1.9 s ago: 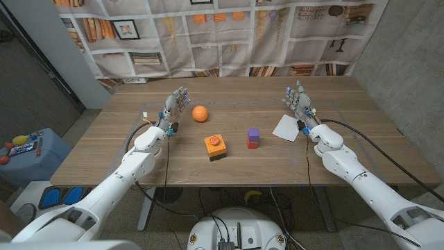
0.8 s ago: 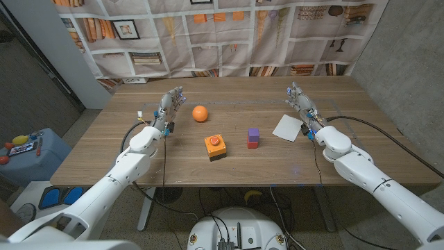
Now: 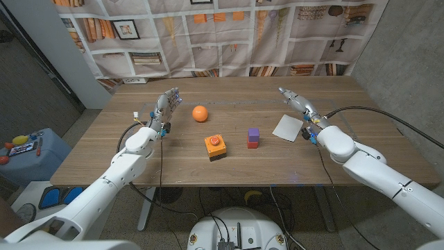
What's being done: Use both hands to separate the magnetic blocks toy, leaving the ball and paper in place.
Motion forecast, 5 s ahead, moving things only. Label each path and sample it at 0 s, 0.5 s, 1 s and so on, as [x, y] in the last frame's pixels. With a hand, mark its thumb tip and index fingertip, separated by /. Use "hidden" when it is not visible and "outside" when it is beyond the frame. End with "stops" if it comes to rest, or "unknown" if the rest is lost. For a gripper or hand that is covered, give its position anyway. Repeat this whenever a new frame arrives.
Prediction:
right hand: [280, 88]/[282, 90] [272, 96]/[277, 92] [265, 106]/[272, 96] [261, 114]/[268, 99] [261, 122]/[264, 104] [259, 130]/[260, 109] [255, 136]/[256, 113] [252, 140]/[253, 117] [251, 140]/[252, 121] [252, 140]/[252, 123] [253, 139]/[253, 125]

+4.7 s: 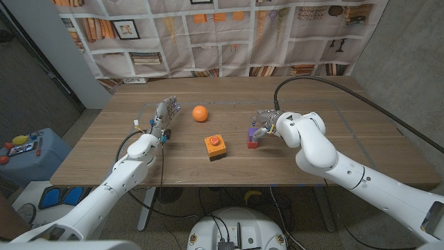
red magnetic cube: [253, 142] [253, 142] [253, 142] [253, 141] [254, 142] [256, 140] [257, 135] [257, 128] [255, 122] [255, 115] [255, 108]
purple magnetic cube: [253, 135] [253, 135] [253, 135] [253, 134] [254, 134] [256, 132] [259, 127] [260, 120] [262, 113] [262, 108] [264, 103]
left hand: [172, 97]/[176, 97] [172, 98]/[176, 98] [173, 98]/[176, 98] [173, 98]/[177, 98] [174, 97]/[177, 97] [174, 95]/[177, 94] [172, 94]/[176, 93] [174, 90]/[177, 89] [180, 85]/[184, 85] [189, 82]/[191, 82] [198, 81]/[201, 81]
right hand: [253, 140]/[253, 124] [253, 139]/[253, 126] [254, 139]/[253, 127] [255, 138]/[253, 128] [256, 137]/[255, 127] [259, 135]/[257, 125] [261, 131]/[260, 119] [261, 124]/[263, 113] [263, 117]/[264, 106] [264, 111]/[266, 101] [265, 106]/[269, 97]

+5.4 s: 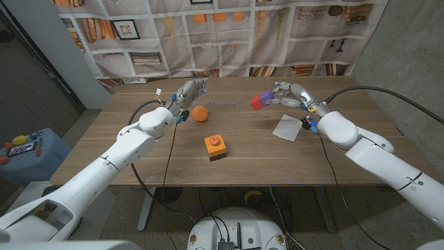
red magnetic cube: [257, 102] [259, 96] [259, 92] [258, 89] [256, 87] stops
purple magnetic cube: [267, 98] [270, 92] [271, 90] [269, 88] [268, 86] stops
left hand: [204, 81]/[207, 80] [212, 81]/[216, 79] [219, 81]/[223, 79] [226, 82]/[230, 80] [232, 83]/[237, 81] [238, 84]/[243, 81] [241, 85]/[246, 82] [245, 85]/[248, 82] [248, 86]/[251, 83] [253, 87]/[253, 83] [255, 88]/[254, 84]
right hand: [267, 102]/[271, 92] [270, 97]/[275, 87] [271, 94]/[275, 85] [269, 92]/[274, 84] [268, 90]/[273, 82] stops

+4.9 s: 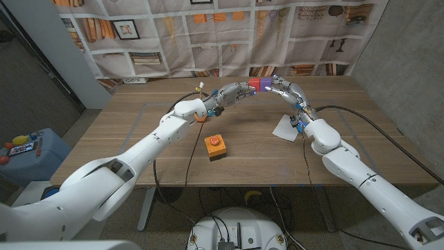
red magnetic cube: [255, 85] [255, 85] [255, 85] [256, 85] [256, 85] [256, 85] [255, 85] [252, 86] [247, 88] [241, 90] [237, 94]
purple magnetic cube: [266, 85] [266, 84] [266, 84] [267, 84] [267, 85] [268, 85] [269, 85] [270, 86] [270, 88] [270, 91] [269, 94]
left hand: [255, 88]/[254, 84] [255, 88]/[254, 84] [255, 88]/[254, 84] [256, 89]/[254, 84] [257, 89]/[255, 84] [256, 89]/[255, 85] [255, 90]/[253, 85] [252, 90]/[251, 85] [247, 92]/[246, 86] [241, 94]/[240, 87] [237, 99]/[236, 91]
right hand: [266, 88]/[271, 82] [266, 88]/[271, 82] [266, 88]/[272, 82] [267, 88]/[272, 82] [267, 88]/[273, 83] [268, 88]/[273, 83] [269, 88]/[274, 83] [270, 89]/[275, 84] [270, 92]/[275, 86] [270, 94]/[275, 87] [269, 97]/[274, 89]

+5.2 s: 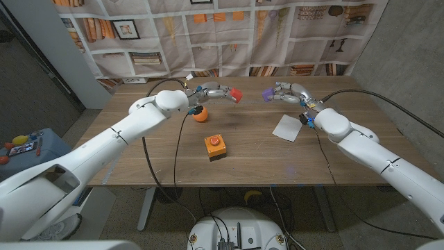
red magnetic cube: [235, 95] [231, 99] [227, 102] [224, 104] [224, 108] [225, 112] [226, 117] [227, 121] stops
purple magnetic cube: [268, 94] [267, 97] [265, 101] [264, 103] [262, 106] [260, 108] [259, 111] [258, 114] [258, 116] stops
left hand: [236, 100]/[234, 92] [232, 104]/[230, 95] [227, 108]/[225, 98] [224, 110]/[223, 100] [223, 114]/[223, 104] [224, 117]/[224, 108] [225, 121]/[225, 113] [226, 125]/[226, 117] stops
right hand: [268, 98]/[273, 90] [268, 101]/[272, 92] [268, 103]/[270, 95] [266, 105]/[268, 97] [264, 107]/[265, 99] [262, 110]/[263, 101] [261, 112]/[261, 105] [260, 115]/[260, 107] [259, 118]/[260, 109] stops

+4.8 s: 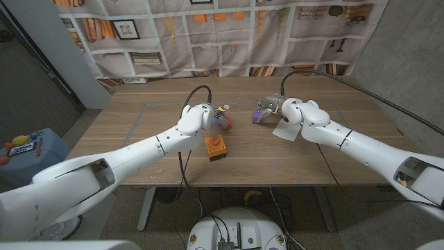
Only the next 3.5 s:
left hand: [225, 128]/[225, 118] [226, 130]/[225, 117] [227, 131]/[225, 115] [227, 126]/[226, 108] [228, 117]/[223, 102] [223, 108]/[219, 97] [221, 104]/[212, 92] [212, 98]/[203, 89]
right hand: [258, 120]/[259, 110] [257, 122]/[258, 109] [255, 122]/[257, 107] [253, 121]/[257, 105] [253, 115]/[259, 101] [256, 108]/[261, 97] [257, 100]/[264, 93] [263, 93]/[268, 89]

